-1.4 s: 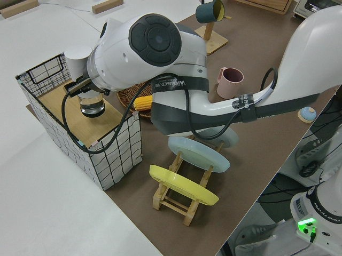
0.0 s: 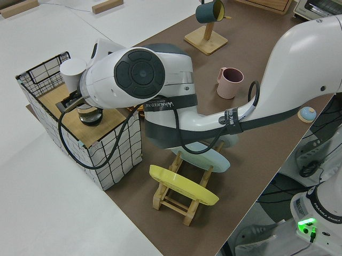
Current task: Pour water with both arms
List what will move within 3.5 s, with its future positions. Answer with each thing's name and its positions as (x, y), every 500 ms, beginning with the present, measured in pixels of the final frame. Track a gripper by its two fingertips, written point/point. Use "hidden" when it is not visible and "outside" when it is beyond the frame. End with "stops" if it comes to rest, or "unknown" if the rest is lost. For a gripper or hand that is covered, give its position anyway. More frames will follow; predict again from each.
robot's left gripper: (94, 86)/(67, 102) (95, 86)/(66, 104) (101, 97)/(73, 118) (111, 98)/(84, 120) (128, 91)/(102, 114) (156, 69)/(129, 88) (186, 47)/(164, 64) (217, 20)/(198, 33)

